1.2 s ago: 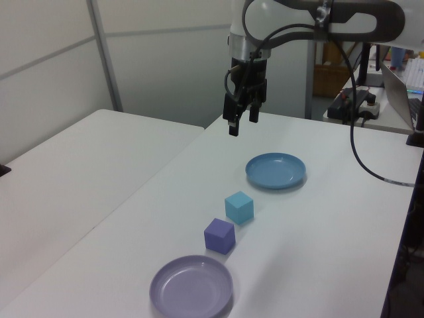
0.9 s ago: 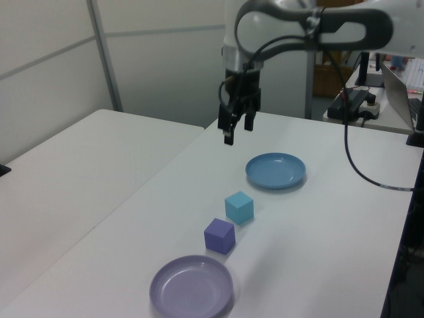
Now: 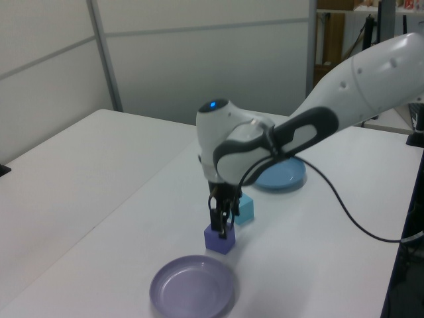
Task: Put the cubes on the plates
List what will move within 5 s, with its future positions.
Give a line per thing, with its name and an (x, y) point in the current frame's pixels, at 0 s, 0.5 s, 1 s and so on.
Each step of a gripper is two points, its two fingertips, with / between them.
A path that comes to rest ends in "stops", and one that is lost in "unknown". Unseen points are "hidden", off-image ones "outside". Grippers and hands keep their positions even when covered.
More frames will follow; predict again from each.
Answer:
purple cube: (219, 236) (218, 234) (212, 236) (200, 264) (201, 278) stops
light blue cube: (239, 208) (239, 208) (239, 208) (239, 208) hidden (239, 208) (239, 207) (240, 202) (249, 174) (272, 163) (272, 166)
gripper: (235, 217)/(224, 238) (230, 229)/(221, 247) (222, 223)/(215, 237) (207, 259)/(199, 276) (204, 245)/(187, 271) (241, 184)/(219, 202) (248, 199)/(225, 213) (252, 199)/(232, 212) (253, 171)/(239, 178) (282, 157)/(270, 165) (273, 138)/(253, 149)

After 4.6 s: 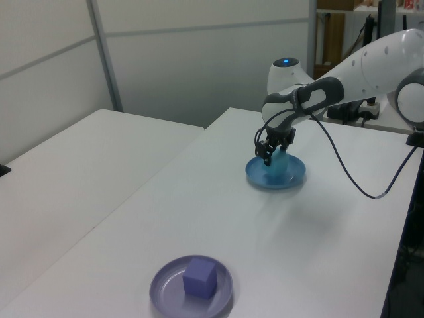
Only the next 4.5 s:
gripper: (282, 157)/(269, 165) (267, 138)/(247, 149) (247, 143)/(227, 160) (251, 141)/(231, 159) (245, 146)/(226, 165) (241, 149)/(223, 168) (243, 146)/(224, 165) (246, 147)/(228, 166) stops

